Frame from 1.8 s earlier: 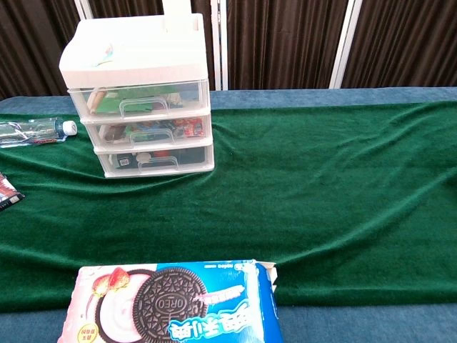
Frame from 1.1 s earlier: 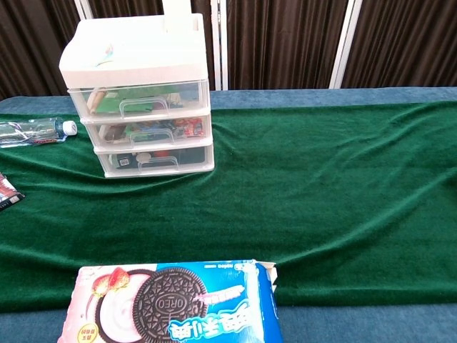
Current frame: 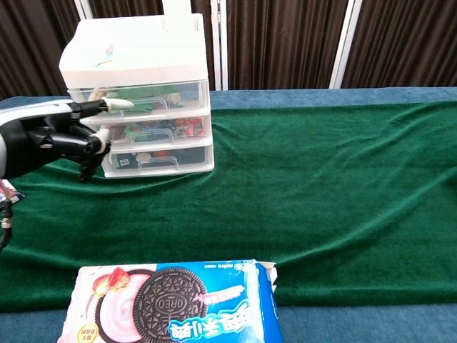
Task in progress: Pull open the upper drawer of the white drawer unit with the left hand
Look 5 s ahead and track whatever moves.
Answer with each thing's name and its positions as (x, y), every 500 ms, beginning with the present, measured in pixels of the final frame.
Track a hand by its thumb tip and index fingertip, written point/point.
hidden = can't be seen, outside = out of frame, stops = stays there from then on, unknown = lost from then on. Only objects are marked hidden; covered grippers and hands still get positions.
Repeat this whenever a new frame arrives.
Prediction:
clear plastic drawer with green packets: (142, 87) (142, 87) (142, 87) (143, 86) (144, 86) (146, 89) (145, 91) (145, 91) (146, 92) (149, 94) (151, 99)
left robot hand: (107, 129)/(134, 105) (127, 130)/(148, 107) (141, 130)/(158, 108) (147, 131)/(163, 110) (151, 133)/(169, 113) (155, 135)/(176, 116) (154, 137)/(177, 117) (151, 136)/(171, 114) (155, 136)/(174, 114) (161, 143)/(179, 120) (162, 150)/(183, 126)

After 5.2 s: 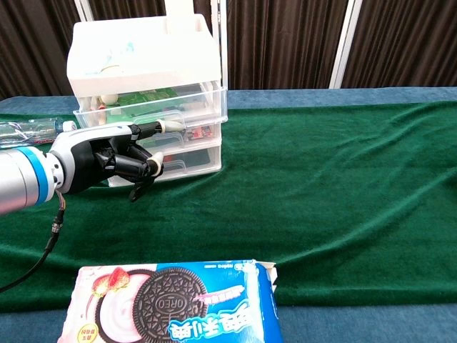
clear plastic drawer with green packets: (151, 101) (154, 106) (151, 107) (151, 107) (151, 107) (151, 107) (151, 107) (151, 107) (151, 107) (152, 108) (154, 111)
left robot hand: (161, 152)/(184, 127) (166, 159)/(191, 131) (158, 168)/(187, 140) (129, 178)/(156, 191) (89, 131)/(124, 144) (59, 56)/(99, 63) (88, 94)/(120, 51) (112, 110)/(140, 71) (120, 125)/(148, 93) (125, 134)/(150, 108) (127, 134)/(153, 114)

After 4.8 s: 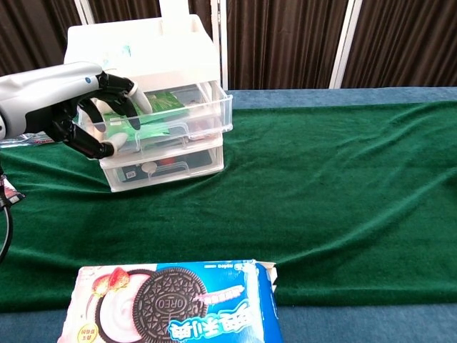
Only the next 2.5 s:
clear plastic drawer with green packets: (153, 110) (155, 113) (158, 118) (160, 123) stops
left robot hand: (126, 134)/(151, 113) (129, 134)/(154, 116) (133, 139)/(159, 122) (138, 143)/(164, 126) (137, 134)/(164, 112) (131, 119)/(159, 91)

